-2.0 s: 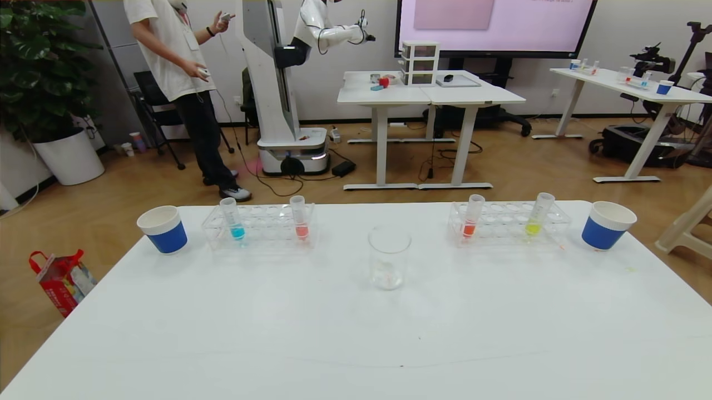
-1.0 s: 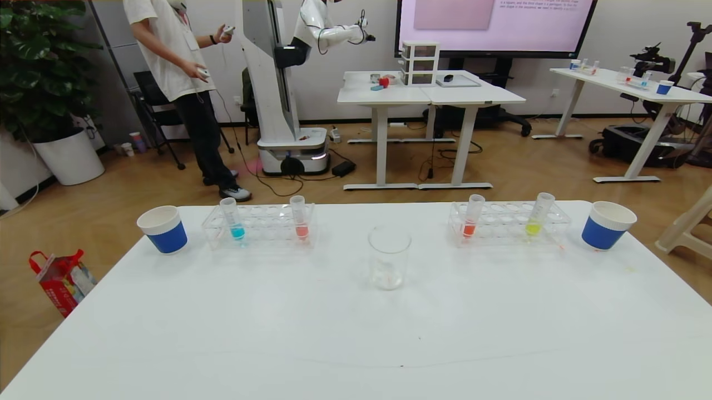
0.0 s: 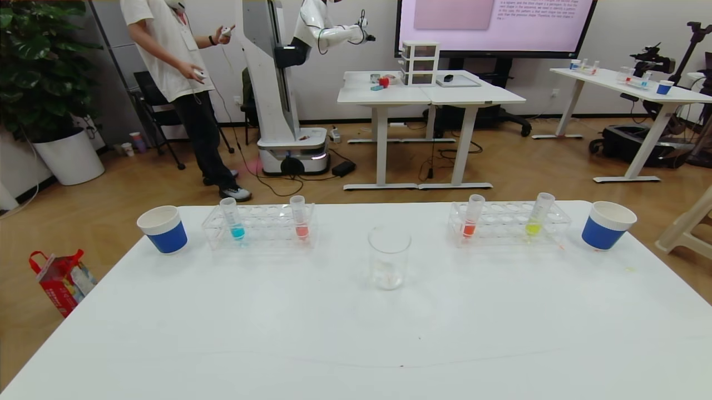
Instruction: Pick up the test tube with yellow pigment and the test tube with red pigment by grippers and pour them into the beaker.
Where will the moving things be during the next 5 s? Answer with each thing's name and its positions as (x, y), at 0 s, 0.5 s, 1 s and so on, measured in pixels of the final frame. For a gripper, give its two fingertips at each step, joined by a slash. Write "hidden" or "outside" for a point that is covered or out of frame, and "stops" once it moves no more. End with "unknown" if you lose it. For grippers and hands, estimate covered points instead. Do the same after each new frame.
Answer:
robot's right gripper: outside outside outside (688, 272)/outside (605, 219)/(670, 217) (567, 213)/(620, 212) (555, 210)/(605, 210) (548, 210)/(595, 210) (542, 200)/(588, 200) (532, 199)/(576, 198) (523, 197)/(564, 196)

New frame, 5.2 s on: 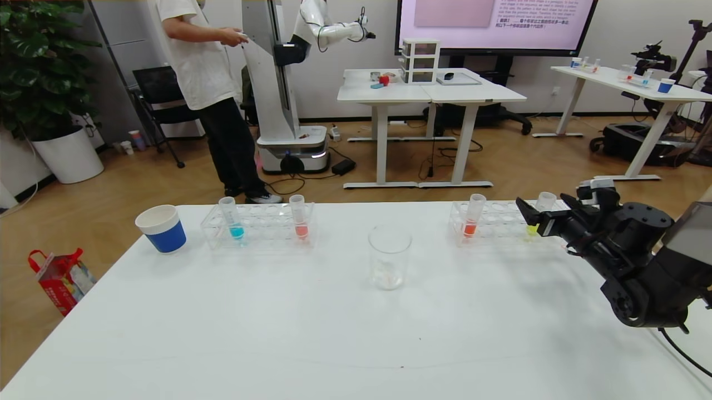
test tube with yellow pigment: (538, 217) (539, 216) (541, 216) (552, 201) (565, 184) (547, 169) (493, 174) (451, 182) (431, 188) (416, 194) (402, 201)
robot's right gripper: (522, 195)/(563, 193) (521, 192)/(561, 190) (536, 189)/(545, 189) (544, 181)/(556, 181) (557, 156)/(569, 155) (536, 141)/(548, 137) (473, 145)/(485, 137) (426, 165)/(437, 154) (407, 178)/(416, 165) (392, 186)/(399, 171) (376, 195)/(381, 181)

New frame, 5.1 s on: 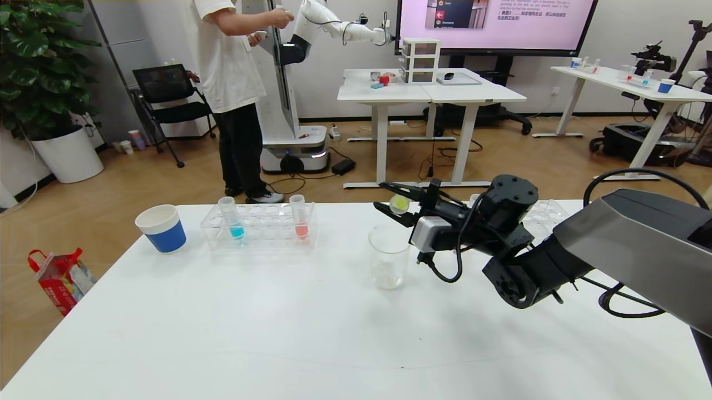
test tube with yellow pigment: (400, 202) (402, 201) (401, 196) (400, 195) (400, 193) (399, 193) (398, 191) (409, 176) (420, 162) (434, 149) (487, 167)
robot's right gripper: (375, 196)/(380, 182) (375, 199)/(380, 184) (375, 196)/(378, 182) (374, 195)/(377, 181) (375, 195)/(377, 183) (373, 195)/(375, 183) (373, 194)/(374, 183) (373, 189)/(374, 178) (375, 188)/(377, 176) (407, 135)/(417, 120) (456, 137)/(470, 132)

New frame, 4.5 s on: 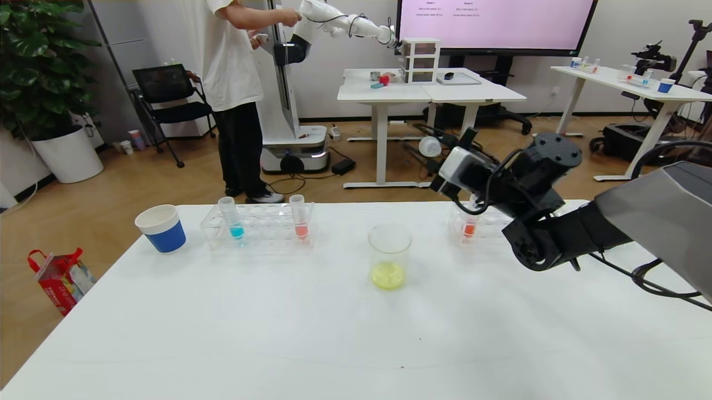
test tube with yellow pigment: (431, 148) (483, 166) (536, 184) (611, 166) (640, 172) (631, 186) (618, 197) (607, 209) (600, 218) stops
robot's right gripper: (404, 137)/(413, 123) (452, 136)/(466, 130) (521, 157)/(535, 155) (601, 137)/(616, 137) (636, 142)/(652, 143) (627, 158)/(643, 159) (610, 175)/(625, 175) (606, 175)/(624, 176) (591, 171)/(642, 174) (564, 150)/(615, 150) (519, 135)/(572, 129)

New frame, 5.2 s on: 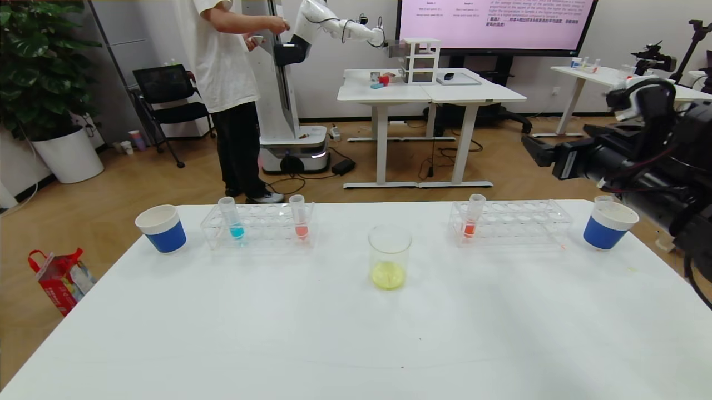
robot's right gripper: (530, 130)/(586, 124) (653, 81)/outside outside outside outside outside/(472, 202) outside stops

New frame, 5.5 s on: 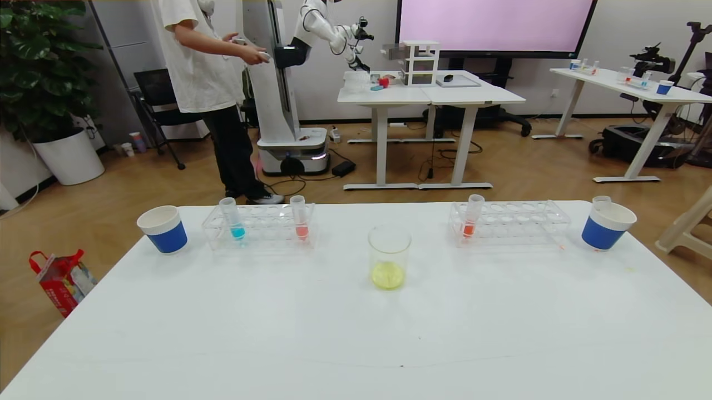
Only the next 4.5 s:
test tube with red pigment: (300, 219) (300, 219) (300, 219) (300, 219) (300, 219) (300, 219) (299, 213) (296, 203) (291, 191) (301, 187)
robot's left gripper: outside/(4, 359) (46, 184)/(125, 188) (169, 175)/(230, 175) (243, 191)/(293, 190) (271, 202)/(315, 202) (276, 200)/(318, 199) (294, 200)/(304, 200) (293, 194)/(305, 195) (288, 170)/(300, 170) (319, 164)/(330, 167)

